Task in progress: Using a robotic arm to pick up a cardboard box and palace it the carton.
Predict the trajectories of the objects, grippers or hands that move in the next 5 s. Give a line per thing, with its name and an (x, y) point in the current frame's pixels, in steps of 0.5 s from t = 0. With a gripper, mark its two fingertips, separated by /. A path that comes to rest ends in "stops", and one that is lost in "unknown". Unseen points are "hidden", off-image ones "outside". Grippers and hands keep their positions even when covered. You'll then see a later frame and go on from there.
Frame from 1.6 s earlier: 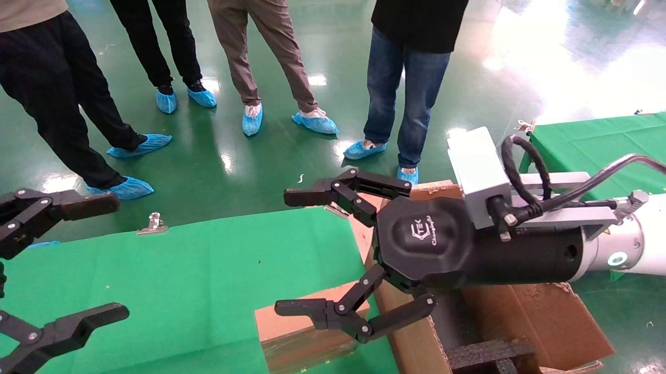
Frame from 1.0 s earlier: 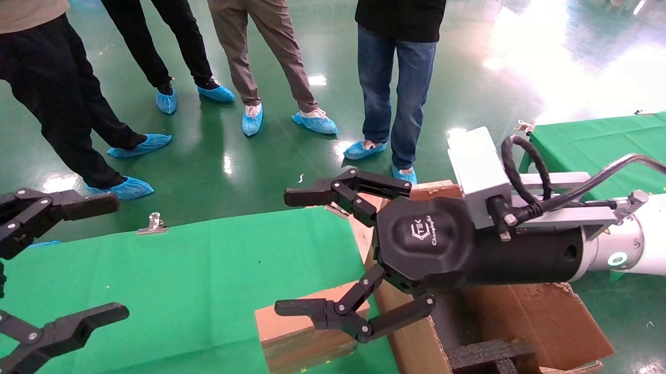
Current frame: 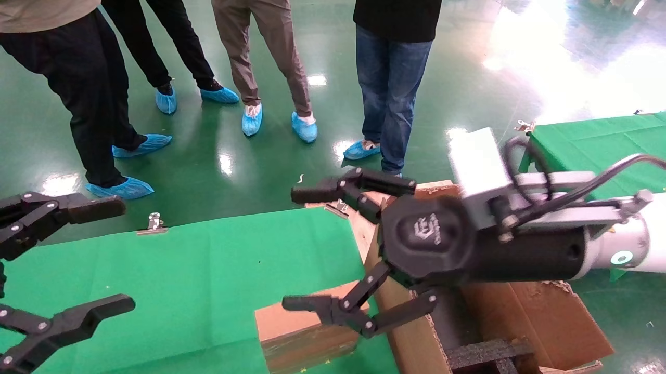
small cardboard box: (311, 328) (311, 328) (311, 328) (311, 328) (311, 328) (311, 328) (311, 329) (299, 260) (328, 199) (376, 174) (438, 202)
robot's left gripper: (44, 317)/(37, 222) (58, 295)/(52, 234) (65, 272)/(62, 250) (65, 263)/(65, 258) (65, 265)/(64, 255) (62, 282)/(58, 242) (51, 308)/(44, 226) (41, 321)/(34, 220) stops
robot's right gripper: (288, 308)/(291, 229) (309, 323)/(306, 262) (319, 332)/(307, 279) (336, 336)/(317, 289) (340, 337)/(319, 292) (335, 334)/(319, 296) (328, 325)/(319, 305) (316, 253)/(312, 240) (339, 163)/(337, 150) (423, 160)/(423, 148) (519, 202)/(520, 192)

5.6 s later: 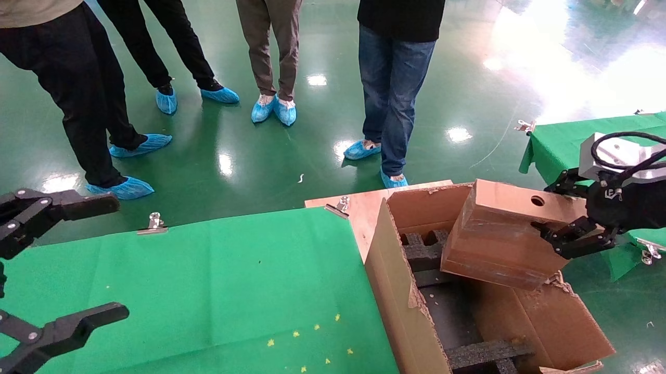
small cardboard box: (512, 235) (517, 245) (523, 262) (539, 265) (542, 266) (534, 268) (524, 270) (514, 272) (513, 275) (509, 282) (505, 290)
robot's right gripper: (532, 220)/(533, 211) (530, 228)/(533, 220) (535, 249)/(541, 245) (553, 248)/(560, 246) (557, 250)/(565, 248) (554, 256)/(562, 255) (544, 250)/(552, 248) (522, 250)/(529, 249) (518, 259)/(525, 258) (515, 272)/(522, 271) (508, 290)/(515, 288)

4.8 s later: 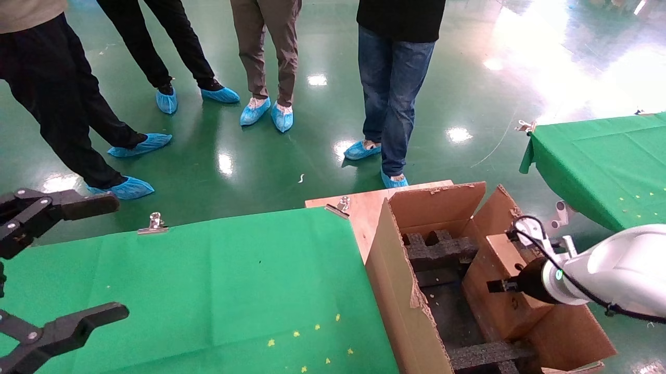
small cardboard box: (507, 287) (503, 296) (498, 300) (500, 300) (491, 302) (483, 303) stops
robot's right gripper: (511, 282)/(518, 281) (504, 297)/(511, 296) (501, 304)/(507, 302) (500, 302)/(508, 301) (497, 291)/(516, 287) (474, 240)/(505, 233) (414, 171)/(448, 158) (399, 145)/(433, 133) (388, 173)/(420, 159) (353, 212)/(381, 192) (309, 248)/(331, 213)

